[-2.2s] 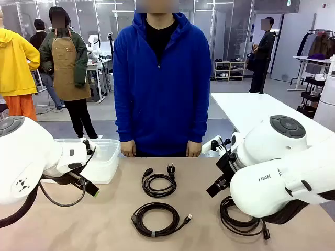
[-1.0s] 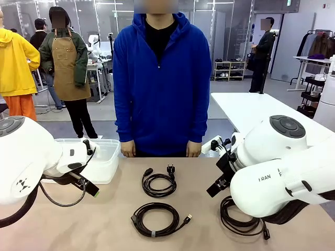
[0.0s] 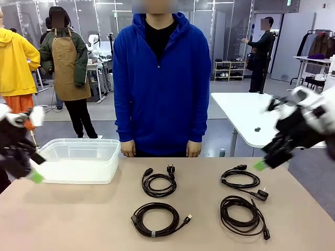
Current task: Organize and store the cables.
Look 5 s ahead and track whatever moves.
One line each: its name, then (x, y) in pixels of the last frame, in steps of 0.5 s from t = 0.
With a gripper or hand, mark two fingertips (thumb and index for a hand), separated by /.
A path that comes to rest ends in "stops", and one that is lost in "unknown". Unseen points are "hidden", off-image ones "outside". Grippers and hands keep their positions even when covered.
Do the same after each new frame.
black coiled power cord: (159, 183) (159, 183) (159, 183) (159, 183) (164, 178) (167, 167) (163, 133) (156, 102) (151, 101) (158, 99) (183, 99)
hand on the left: (135, 154)/(131, 157) (135, 154)/(132, 157) (144, 150)/(143, 153) (162, 149)/(161, 153) (171, 163)/(170, 167) (176, 160)/(172, 163) (164, 122)/(161, 128) (148, 90)/(149, 100) (140, 90)/(145, 102) (149, 90)/(153, 99) (173, 95)/(177, 102)
hand on the right: (187, 155)/(191, 157) (187, 155)/(191, 157) (189, 154)/(192, 156) (192, 150)/(194, 152) (195, 147)/(196, 150) (195, 150)/(197, 152) (183, 124)/(182, 135) (170, 98)/(163, 113) (163, 98)/(155, 105) (163, 96)/(159, 104) (180, 95)/(180, 104)
robot's left gripper: (38, 181)/(42, 163) outside outside stops
robot's right gripper: (265, 151)/(257, 167) outside outside outside outside outside outside outside outside outside (291, 131)/(277, 139)

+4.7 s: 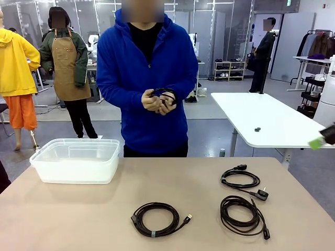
black coiled power cord: (163, 97) (196, 100) hidden hidden hidden hidden hidden (141, 99) (154, 103) (171, 106) (187, 109)
hand on the left: (153, 90)/(158, 98) (187, 98)/(191, 104) (232, 104)/(234, 107) outside outside outside outside (143, 108)/(143, 114) (152, 108)/(153, 112) (163, 103)/(163, 106) (170, 94)/(170, 96)
hand on the right: (163, 95)/(161, 103) (192, 96)/(193, 105) (226, 98)/(232, 103) outside outside outside outside (148, 101)/(145, 107) (160, 105)/(156, 110) (177, 106)/(172, 112) (194, 106)/(189, 113)
robot's right gripper: (320, 136)/(310, 146) (279, 133)/(263, 140) (250, 157)/(231, 163) (244, 164)/(224, 170) (244, 166)/(225, 171) (235, 173)/(214, 174) (232, 177)/(212, 177) (228, 182)/(214, 181) (225, 183)/(218, 183) (224, 182)/(220, 182) (228, 165)/(224, 165)

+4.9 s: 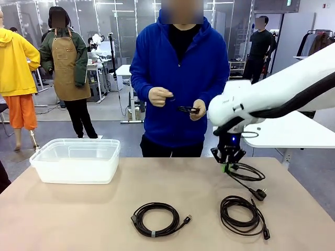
black coiled power cord: (189, 110) (179, 105) (171, 101) hidden (174, 78) (170, 76) (169, 76) (169, 76) (169, 77) stops
black power cord with angled plug: (246, 177) (230, 171) (209, 167) (176, 173) (162, 183) stops
hand on the left: (172, 94)/(172, 96) (165, 96)/(163, 99) (158, 97)/(155, 101) (157, 87)/(156, 92) (162, 74)/(160, 79) (163, 68)/(158, 77) (163, 67)/(157, 75) (164, 67)/(157, 76) (163, 69)/(158, 77) (159, 75)/(162, 83) (158, 74)/(161, 82)
hand on the right: (196, 106)/(191, 114) (185, 104)/(183, 109) (177, 101)/(176, 106) outside (181, 79)/(179, 83) (176, 77)/(175, 81) (174, 76)/(175, 80) (174, 77)/(175, 80) (174, 77)/(175, 80) (174, 76)/(174, 81) (172, 78)/(170, 84)
robot's left gripper: outside outside outside outside outside outside outside outside outside outside (32, 167)/(30, 153)
robot's right gripper: (227, 171)/(224, 171) (223, 160)/(219, 160) (192, 156)/(188, 156) (154, 170)/(150, 170) (147, 180)/(139, 181) (151, 176)/(136, 178) (164, 168)/(143, 172) (212, 160)/(194, 165) (281, 161)/(274, 168) (324, 165)/(320, 171) (325, 180)/(321, 187)

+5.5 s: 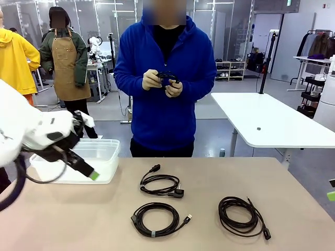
black coiled power cord: (167, 80) (164, 81) (163, 86) (164, 92) (164, 95) (166, 95) (166, 96) stops
hand on the left: (158, 73)/(160, 81) (158, 68)/(160, 76) (159, 70)/(161, 76) (160, 75)/(162, 80) (162, 78)/(163, 82) stops
hand on the right: (170, 81)/(166, 87) (175, 75)/(167, 86) (174, 74)/(166, 85) (168, 78)/(163, 85) (165, 80)/(162, 84) (166, 80)/(164, 83) stops
robot's left gripper: (94, 176)/(79, 164) (103, 180)/(87, 169) (102, 181)/(86, 170) (117, 186)/(97, 174) (141, 178)/(119, 170) (149, 179)/(127, 175) (150, 186)/(128, 185) (151, 186)/(129, 186) (151, 185)/(130, 185) (141, 187)/(140, 187) (144, 187)/(139, 187)

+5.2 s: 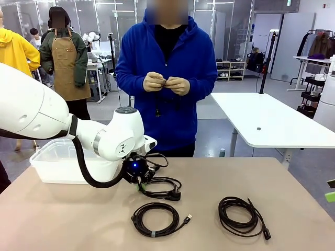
black coiled power cord: (167, 98) (169, 100) (166, 105) (166, 107) (165, 109) (170, 113) (197, 124) (220, 144) (230, 170) (232, 173) (232, 174)
black power cord with angled plug: (161, 186) (161, 183) (151, 164) (143, 152) (136, 141) (124, 130) (97, 127) (79, 128) (78, 136) (81, 158) (80, 162)
hand on the left: (163, 78)/(164, 82) (166, 83)/(167, 86) (163, 92)/(164, 95) (163, 96)/(163, 101) (162, 101)/(161, 106) (168, 107)/(166, 113) (196, 118)/(193, 123) (198, 132)/(198, 138) (155, 150)/(152, 153) (155, 155)/(152, 159) (152, 156)/(149, 160)
hand on the right: (169, 79)/(165, 83) (170, 81)/(168, 85) (166, 90)/(165, 96) (166, 94)/(165, 100) (165, 97)/(165, 104) (171, 103)/(170, 110) (201, 117)/(195, 123) (221, 138)/(216, 142) (228, 163)/(234, 164) (227, 152)/(229, 155) (212, 139)/(213, 142)
robot's left gripper: (143, 187)/(139, 187) (143, 178)/(139, 178) (136, 147)/(132, 146) (135, 149)/(131, 148) (132, 139)/(128, 138) (109, 113)/(106, 112) (78, 109)/(75, 108) (62, 114)/(60, 114) (63, 125)/(59, 125) (69, 150)/(66, 150) (63, 155)/(60, 155)

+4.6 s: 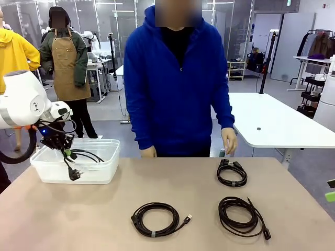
black coiled extension cable: (242, 217) (242, 217) (242, 217) (235, 211) (217, 194) (198, 178) (182, 150) (168, 115) (157, 106) (158, 103) (162, 101)
hand on the left: (155, 156)/(152, 161) (153, 156)/(149, 160) (154, 152)/(151, 156) (154, 146)/(151, 150) (151, 144)/(149, 147) (149, 141)/(147, 144) (149, 129)/(150, 138) (151, 112)/(155, 130) (148, 102)/(155, 117) (154, 99)/(158, 109) (157, 98)/(161, 109)
hand on the right: (227, 150)/(228, 153) (213, 140)/(214, 144) (217, 148)/(220, 152) (214, 154)/(220, 159) (204, 153)/(210, 160) (194, 152)/(200, 162) (184, 135)/(186, 144) (174, 105)/(170, 113) (165, 97)/(164, 107) (165, 96)/(166, 107) (170, 94)/(168, 106)
robot's left gripper: (68, 153)/(64, 153) (63, 154)/(59, 155) (65, 155)/(57, 156) (73, 151)/(52, 155) (74, 151)/(53, 155) (74, 151)/(53, 155) (74, 151)/(53, 155) (74, 151)/(53, 155) (61, 135)/(40, 137) (14, 120)/outside outside

